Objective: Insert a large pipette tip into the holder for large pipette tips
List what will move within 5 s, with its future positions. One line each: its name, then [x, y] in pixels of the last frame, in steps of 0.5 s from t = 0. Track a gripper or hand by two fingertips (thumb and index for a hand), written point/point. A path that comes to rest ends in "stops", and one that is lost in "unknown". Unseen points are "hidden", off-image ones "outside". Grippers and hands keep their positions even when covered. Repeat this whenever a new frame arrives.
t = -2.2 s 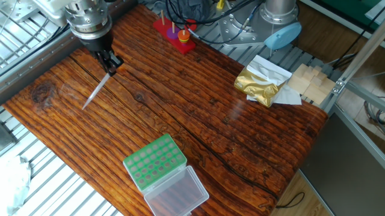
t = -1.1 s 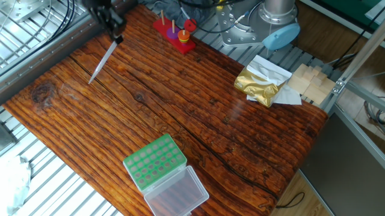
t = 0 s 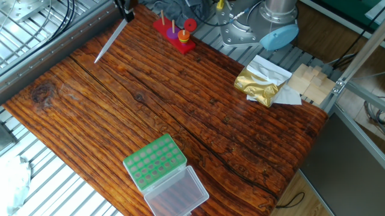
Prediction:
large translucent pipette tip: [112, 39] [112, 40] [106, 40] [97, 39] [96, 41] [100, 49] [104, 68] [105, 90] [107, 102] [105, 102] [104, 108]
gripper: [127, 17]/[127, 17] [128, 18]/[127, 18] [123, 18]/[123, 18] [112, 16]/[111, 16] [109, 19]/[109, 19] [114, 21]/[114, 21] [119, 36]/[118, 35] [120, 63]/[120, 62] [122, 77]/[122, 77] [118, 75]/[117, 75] [116, 82]/[115, 81]

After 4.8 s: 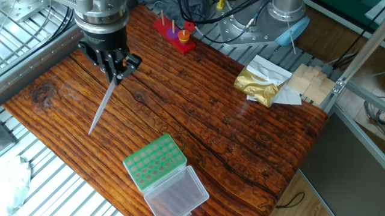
large translucent pipette tip: [103, 104] [106, 112] [108, 118] [107, 124] [114, 131] [126, 137] [135, 133] [149, 117] [168, 110] [173, 107] [174, 108]
gripper: [115, 78]/[115, 78] [118, 86]/[117, 86] [120, 90]/[119, 90] [120, 93]/[119, 93] [122, 105]/[122, 104] [137, 111]/[136, 111] [145, 105]/[144, 105] [156, 89]/[156, 89] [174, 83]/[174, 83] [182, 79]/[182, 79] [183, 79]/[182, 79]

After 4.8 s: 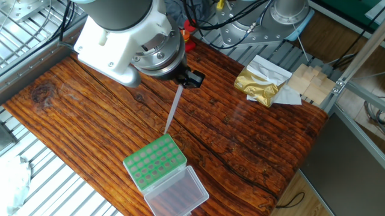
large translucent pipette tip: [174, 107] [175, 109] [175, 111] [174, 114] [174, 113] [177, 108] [172, 104] [163, 103] [157, 104] [152, 112] [147, 121]
gripper: [183, 79]/[183, 79] [181, 80]/[181, 80] [184, 83]/[184, 83] [184, 87]/[183, 86] [181, 87]/[181, 87] [187, 80]/[186, 80] [185, 75]/[184, 74] [174, 73]/[174, 73] [167, 76]/[166, 75] [160, 83]/[159, 83] [158, 90]/[157, 90]

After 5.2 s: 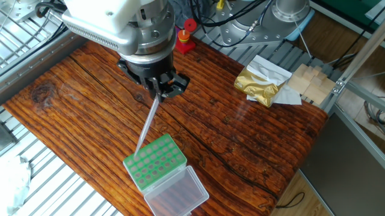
large translucent pipette tip: [148, 123] [148, 130] [150, 133] [150, 129] [144, 127] [146, 129] [150, 131] [158, 124] [169, 119] [177, 116] [180, 112]
gripper: [159, 92]/[159, 92] [160, 99]/[160, 98] [163, 102]/[162, 102] [164, 100]/[164, 100] [157, 91]/[156, 91] [158, 93]/[157, 92] [160, 99]/[160, 99] [165, 95]/[164, 95] [175, 90]/[174, 89] [183, 87]/[183, 87] [187, 83]/[186, 83]

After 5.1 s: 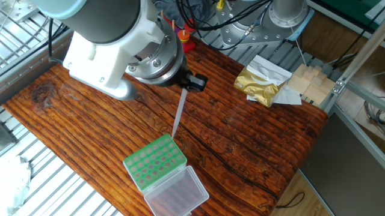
large translucent pipette tip: [180, 112] [179, 105] [182, 102] [182, 101] [180, 102] [178, 103] [174, 101] [172, 100] stops
gripper: [187, 82]/[187, 82] [186, 76]/[185, 76] [190, 71]/[189, 71] [190, 70]/[189, 70] [188, 72]/[188, 72] [185, 73]/[185, 73] [182, 73]/[181, 73] [180, 71]/[179, 70] stops

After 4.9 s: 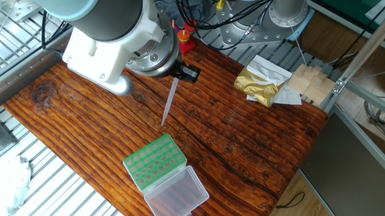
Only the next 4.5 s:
large translucent pipette tip: [170, 100] [171, 101] [173, 102] [173, 103] [172, 103] [171, 103] [174, 97] [176, 91] [182, 92] [180, 95]
green pipette tip holder with clear lid: [165, 176] [165, 176] [165, 176] [165, 176] [165, 176] [168, 176] [179, 151] [181, 146] stops
human hand: outside outside outside outside outside [130, 160]/[156, 202] [137, 141]/[162, 177] [86, 152]/[109, 175] outside outside
gripper: [178, 70]/[178, 70] [179, 71]/[179, 71] [181, 72]/[181, 72] [181, 74]/[181, 74] [180, 74]/[180, 74] [180, 73]/[180, 73] [182, 69]/[182, 69] [183, 63]/[183, 63] [188, 62]/[188, 62] [188, 67]/[188, 66]

